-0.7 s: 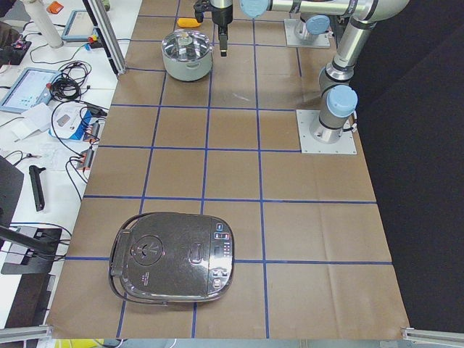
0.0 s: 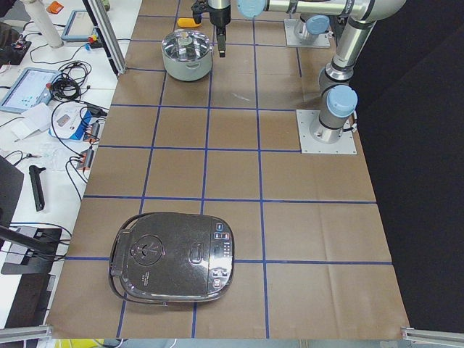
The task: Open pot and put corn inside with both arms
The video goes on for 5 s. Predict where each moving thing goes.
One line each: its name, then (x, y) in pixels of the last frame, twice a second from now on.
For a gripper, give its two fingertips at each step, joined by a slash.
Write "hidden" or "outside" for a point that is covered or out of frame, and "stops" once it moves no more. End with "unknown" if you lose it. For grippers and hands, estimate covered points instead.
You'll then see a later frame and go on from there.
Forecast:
glass pot lid: (186, 45) (186, 45) (186, 45) (186, 45) (186, 45) (186, 45) (186, 45) (186, 45) (186, 44) (182, 41) (176, 77)
right gripper: (222, 57)/(221, 46) (209, 51)/(209, 40) (196, 44)/(196, 34) (191, 42)/(191, 33) (190, 42)/(190, 34) (189, 42)/(189, 35) (188, 42)/(188, 36) (187, 42)/(187, 37) (186, 41)/(186, 37) (184, 38)/(184, 33) (175, 74)/(175, 69)

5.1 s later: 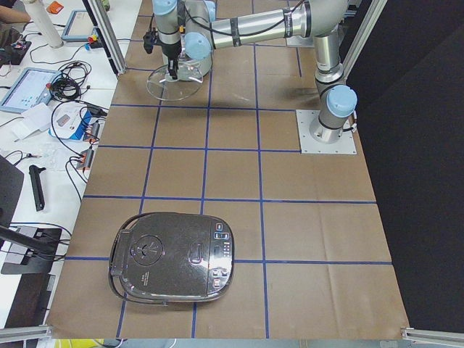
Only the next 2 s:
glass pot lid: (175, 82) (178, 113) (180, 128) stops
right gripper: (174, 79)/(174, 74) (177, 112)/(177, 106) (185, 112)/(185, 104) (198, 81)/(198, 70) (214, 62)/(214, 52)

